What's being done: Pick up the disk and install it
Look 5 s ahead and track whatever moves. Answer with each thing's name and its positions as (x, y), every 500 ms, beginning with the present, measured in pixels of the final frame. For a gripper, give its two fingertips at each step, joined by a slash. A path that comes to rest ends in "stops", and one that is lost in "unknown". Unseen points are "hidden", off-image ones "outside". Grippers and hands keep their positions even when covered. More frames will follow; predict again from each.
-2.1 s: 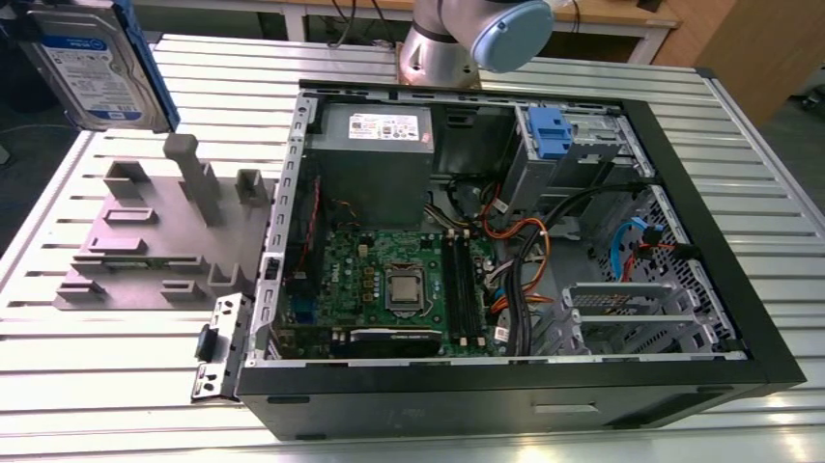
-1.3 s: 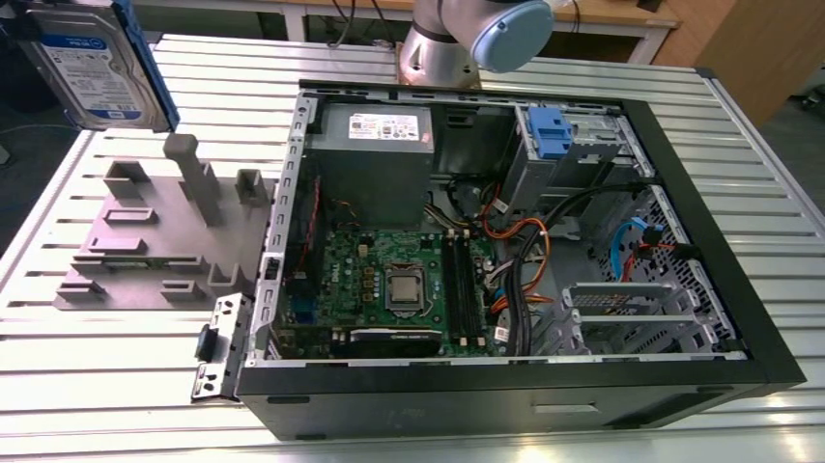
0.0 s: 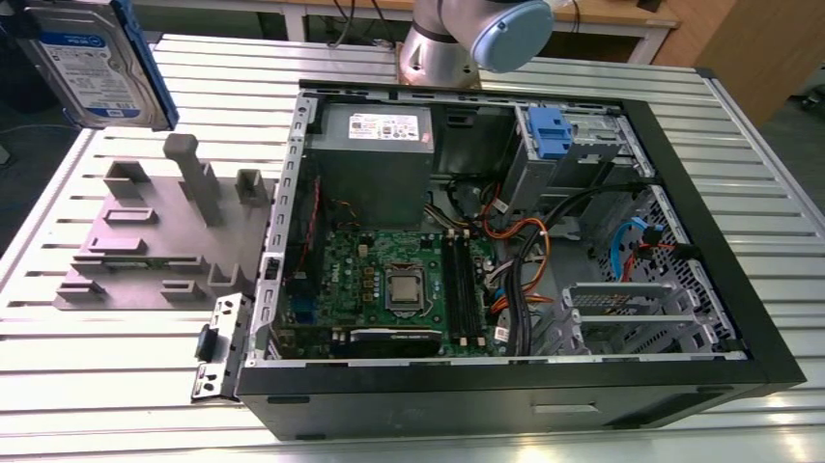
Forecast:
hard disk in blue caddy: (95, 66) (95, 64) (94, 63) (93, 61) (93, 60) (92, 59) (91, 58) (90, 55) (87, 50) stops
gripper: (45, 24)/(31, 39) (44, 23)/(30, 38) (43, 21)/(29, 36) (42, 19)/(28, 35) (41, 17)/(27, 32) (40, 15)/(26, 30) (40, 15)/(25, 30) (38, 13)/(24, 28) (34, 5)/(19, 20) stops

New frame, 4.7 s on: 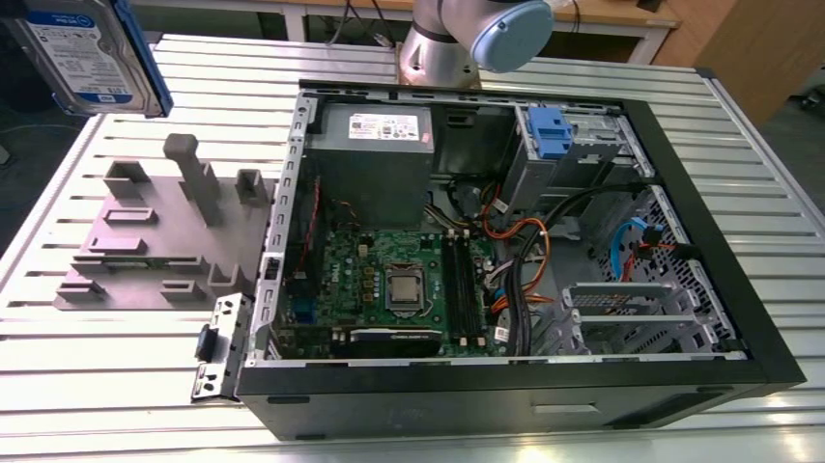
hard disk in blue caddy: (86, 49) (86, 48) (85, 47) (84, 45) (83, 44) (82, 42) (81, 40) (80, 38) stops
gripper: (33, 4)/(18, 19) (32, 2)/(17, 17) (31, 1)/(16, 16) outside/(15, 14) outside/(14, 13) outside/(13, 12) outside/(9, 5) outside/(8, 4) outside/(7, 2) stops

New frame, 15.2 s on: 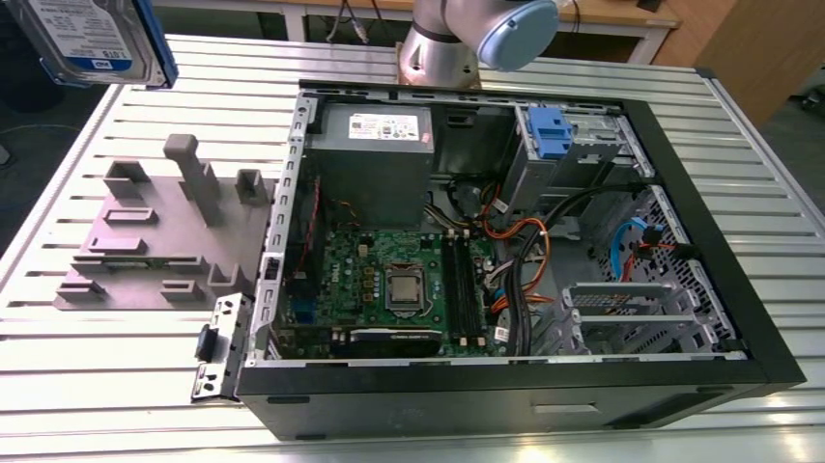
hard disk in blue caddy: (85, 17) (89, 18) (93, 18) (95, 18) (98, 18) (101, 18) (104, 18) (107, 18) (110, 18) (113, 18) (117, 19)

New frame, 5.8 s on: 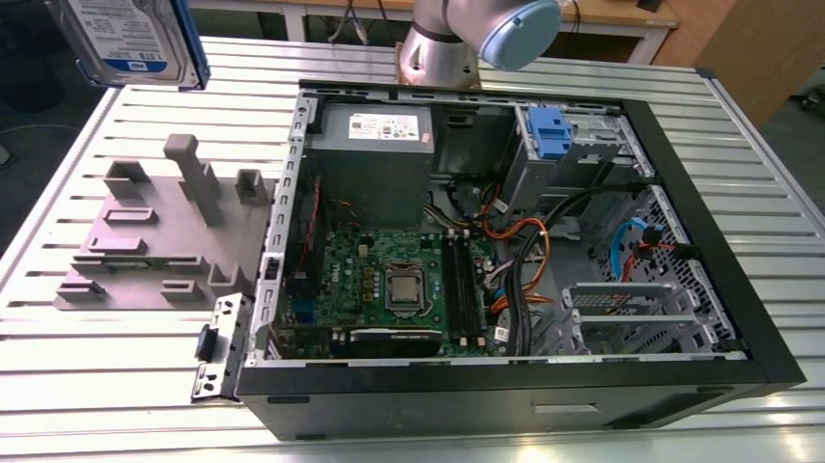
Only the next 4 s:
hard disk in blue caddy: (122, 19) (125, 19) (129, 19) (131, 20) (134, 21) (139, 22) (143, 23) (147, 24) (151, 24)

